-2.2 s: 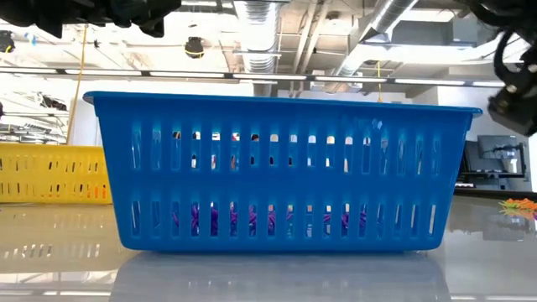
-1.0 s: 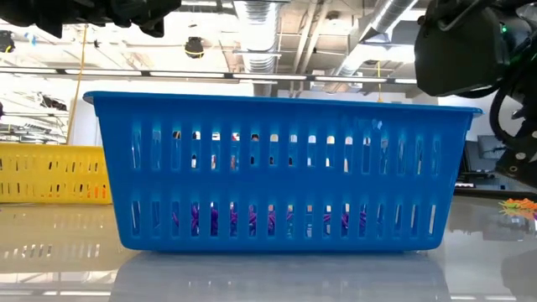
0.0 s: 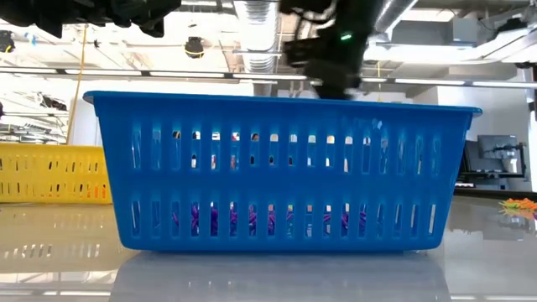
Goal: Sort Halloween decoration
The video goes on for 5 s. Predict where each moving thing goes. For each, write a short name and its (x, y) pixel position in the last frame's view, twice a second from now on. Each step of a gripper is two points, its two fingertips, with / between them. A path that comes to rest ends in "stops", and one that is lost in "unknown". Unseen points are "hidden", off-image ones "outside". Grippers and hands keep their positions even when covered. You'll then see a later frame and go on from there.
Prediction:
robot's left gripper: outside (179, 1)/outside (179, 7)/(173, 2) (180, 4)/outside (263, 59)/(261, 54) (324, 113)/(324, 108) (307, 135)/(306, 135) (301, 192)/(300, 194) (307, 162)/(306, 163) (294, 177)/(292, 178) (301, 185)/(299, 186)
robot's right gripper: (326, 143)/(326, 143) (294, 143)/(297, 143) (315, 141)/(319, 140) (347, 99)/(347, 104) (360, 117)/(361, 118) (367, 129)/(368, 130) (356, 98)/(356, 101) (355, 101)/(355, 102) (354, 101)/(355, 103) (359, 107)/(360, 108) (359, 106)/(359, 108)

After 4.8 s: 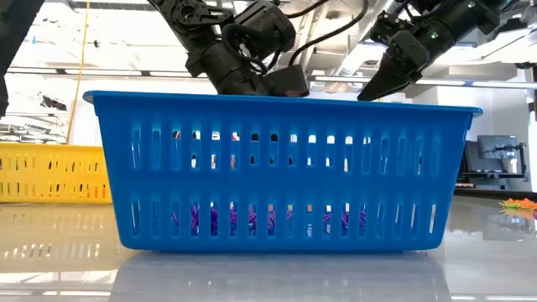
robot's left gripper: (299, 174)/(297, 175) (293, 211)/(291, 213) (290, 212)/(290, 212) (310, 144)/(310, 144) (296, 136)/(297, 136) (269, 135)/(272, 136) (185, 129)/(185, 127) (136, 172)/(133, 173) (127, 175)/(121, 175) (148, 172)/(145, 174) (153, 162)/(152, 162)
robot's right gripper: (359, 107)/(360, 108) (359, 107)/(359, 109) (359, 107)/(359, 109) (359, 107)/(359, 109) (359, 107)/(359, 109) (359, 107)/(359, 109) (362, 110)/(362, 112) (358, 98)/(359, 101) (359, 97)/(360, 102) (353, 89)/(353, 93) (349, 96)/(349, 100)

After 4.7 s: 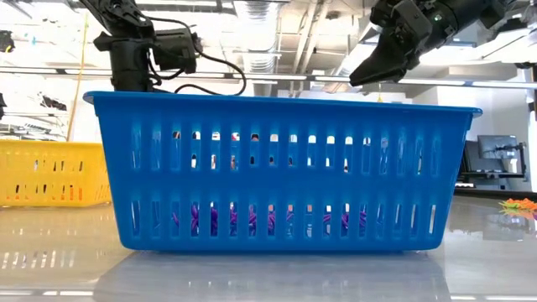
robot's left gripper: (146, 167)/(143, 168) (156, 166)/(155, 166) (157, 167)/(157, 167) (154, 168)/(153, 168) (150, 169)/(149, 168) (150, 168)/(150, 169) (157, 186)/(156, 184) (151, 190)/(145, 186) (163, 172)/(163, 174) (155, 185)/(155, 187) (153, 185)/(154, 187)
robot's right gripper: (350, 85)/(351, 90) (347, 111)/(347, 114) (331, 85)/(332, 89) (331, 86)/(332, 90) (331, 86)/(332, 90) (331, 86)/(332, 90) (332, 87)/(333, 92) stops

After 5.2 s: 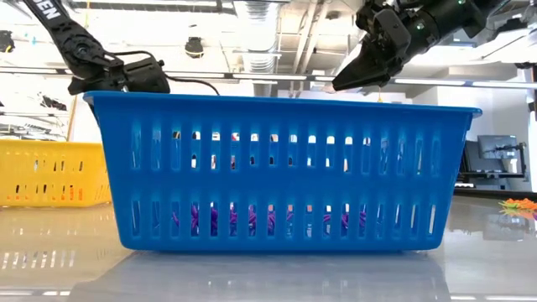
robot's left gripper: (144, 196)/(145, 198) (145, 199)/(145, 199) (210, 149)/(210, 149) (224, 73)/(224, 73) (163, 13)/(163, 13) (139, 39)/(139, 38) (92, 121)/(91, 119) (80, 136)/(74, 128) (231, 2)/outside (494, 32)/(509, 23) outside
robot's right gripper: (333, 90)/(334, 94) (333, 90)/(334, 94) (331, 86)/(331, 89) (332, 74)/(331, 77) (346, 55)/(341, 59) (357, 28)/(351, 34) (361, 29)/(354, 35) (381, 31)/(371, 38) (421, 19)/(410, 28) (444, 47)/(434, 55) (442, 50)/(433, 58)

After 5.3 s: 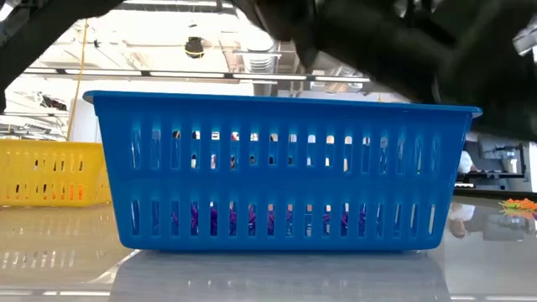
blue plastic basket: (283, 171) (271, 171) stops
purple toy spider: hidden hidden hidden hidden hidden (308, 24) (290, 59) (290, 223) stops
robot's left gripper: outside outside outside outside (448, 115)/(448, 115) (300, 24)/(300, 24) (287, 23)/(286, 21) (302, 42)/(289, 18) (91, 62)/(61, 36) outside outside
robot's right gripper: (437, 49)/(429, 56) (437, 48)/(428, 55) (432, 50)/(424, 57) (433, 50)/(425, 57) (438, 49)/(429, 56) (454, 37)/(443, 47) (432, 24)/(422, 34) (430, 31)/(421, 41) (428, 27)/(419, 37) (428, 27)/(419, 37) (409, 31)/(401, 39)

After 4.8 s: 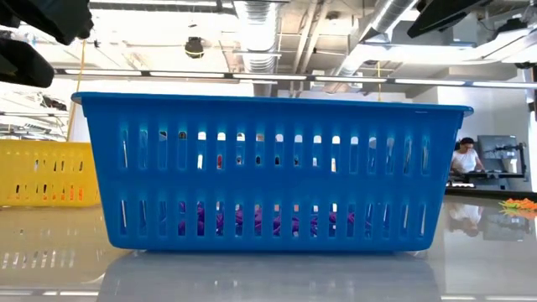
robot's left gripper: outside outside outside outside (18, 43)/(18, 43) (275, 36)/(275, 36) (291, 141)/(291, 141) (291, 141)/(295, 136) (349, 82)/(353, 72) (515, 52)/outside outside
robot's right gripper: (420, 30)/(411, 39) (395, 33)/(390, 39) (393, 33)/(387, 39) (394, 32)/(388, 39) (401, 27)/(394, 35) (409, 22)/(400, 31) (420, 41)/(411, 48) (419, 40)/(411, 48) (422, 43)/(414, 51) (445, 69)/(437, 76) (447, 71)/(439, 77)

